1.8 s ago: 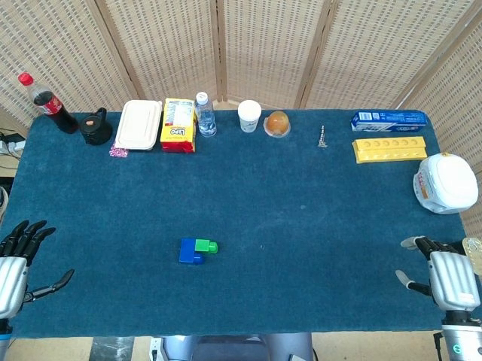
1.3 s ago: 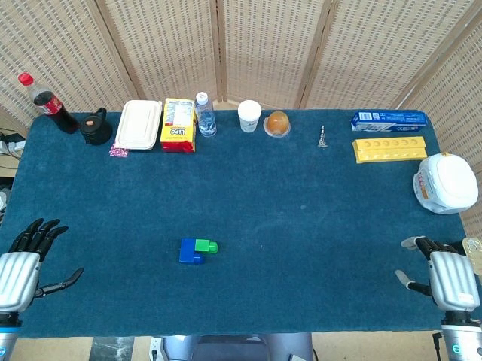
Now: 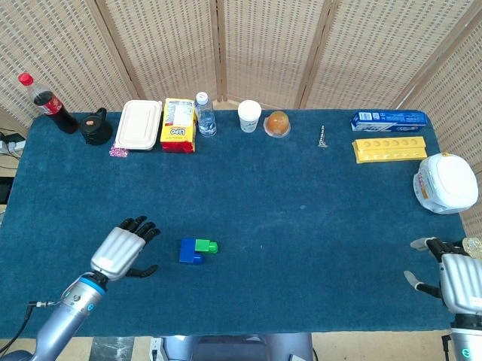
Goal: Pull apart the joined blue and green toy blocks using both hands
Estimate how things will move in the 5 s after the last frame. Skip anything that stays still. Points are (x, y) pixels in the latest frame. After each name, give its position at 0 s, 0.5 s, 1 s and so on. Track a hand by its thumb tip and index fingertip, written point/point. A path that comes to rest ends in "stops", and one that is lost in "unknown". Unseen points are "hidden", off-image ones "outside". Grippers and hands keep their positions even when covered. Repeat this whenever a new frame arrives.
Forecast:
blue toy block: (190, 251) (190, 251) (190, 251) (190, 251) (190, 253) (196, 249) (206, 237) (227, 236) (245, 235) (255, 238) (261, 240)
green toy block: (206, 246) (206, 246) (206, 246) (206, 246) (206, 246) (212, 244) (224, 233) (246, 235) (264, 235) (274, 238) (280, 241)
left hand: (157, 266)/(160, 232) (175, 265)/(178, 232) (181, 267)/(184, 235) (189, 266)/(193, 235) (189, 268)/(193, 238) (193, 262)/(200, 237) (203, 250)/(212, 223) (222, 248)/(234, 222) (240, 247)/(253, 221) (250, 249)/(264, 223) (256, 251)/(270, 225)
right hand: (405, 272)/(410, 245) (409, 273)/(415, 246) (413, 274)/(419, 247) (415, 273)/(422, 247) (416, 275)/(423, 248) (419, 277)/(426, 250) (395, 273)/(400, 245) (352, 262)/(354, 235) (328, 257)/(330, 232) (320, 257)/(322, 230) (312, 256)/(314, 225)

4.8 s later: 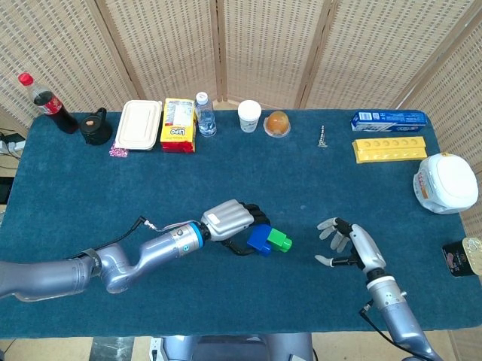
blue toy block: (261, 240) (262, 241) (267, 241) (271, 235) (276, 235) (280, 234) (280, 233) (278, 232) (279, 234) (276, 232) (269, 231)
green toy block: (279, 241) (281, 243) (286, 242) (289, 236) (294, 235) (298, 234) (298, 233) (297, 232) (298, 232) (301, 233) (306, 236)
left hand: (255, 250)/(270, 225) (257, 252)/(272, 226) (261, 251)/(276, 226) (265, 246)/(280, 220) (269, 246)/(284, 220) (273, 245)/(288, 219) (273, 244)/(288, 218) (272, 244)/(286, 217) (272, 245)/(286, 218) (268, 242)/(282, 216) (260, 242)/(274, 216)
right hand: (316, 256)/(318, 228) (306, 254)/(307, 219) (300, 252)/(302, 217) (301, 249)/(303, 215) (298, 246)/(302, 211) (294, 245)/(297, 212) (292, 244)/(295, 219) (291, 241)/(297, 222) (292, 240)/(300, 223) (296, 241)/(305, 224) (302, 242)/(311, 226)

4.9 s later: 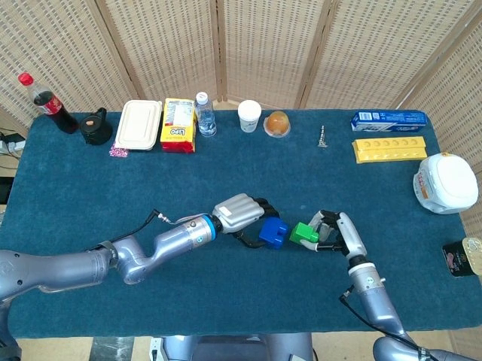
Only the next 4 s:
blue toy block: (274, 232) (254, 227) (243, 226) (240, 228) (244, 235) (247, 241) stops
green toy block: (304, 234) (311, 241) (304, 248) (304, 250) stops
left hand: (266, 243)/(279, 217) (246, 238)/(259, 211) (235, 237)/(247, 211) (233, 239)/(245, 213) (237, 246)/(249, 220) (241, 252)/(252, 225) (232, 248)/(240, 218) (186, 234)/(188, 201) (158, 226)/(157, 190)
right hand: (300, 241)/(310, 225) (308, 247)/(316, 231) (301, 254)/(308, 239) (305, 255)/(307, 228) (318, 246)/(320, 212) (327, 242)/(330, 205) (333, 243)/(335, 206) (352, 246)/(354, 212) (363, 247)/(366, 215)

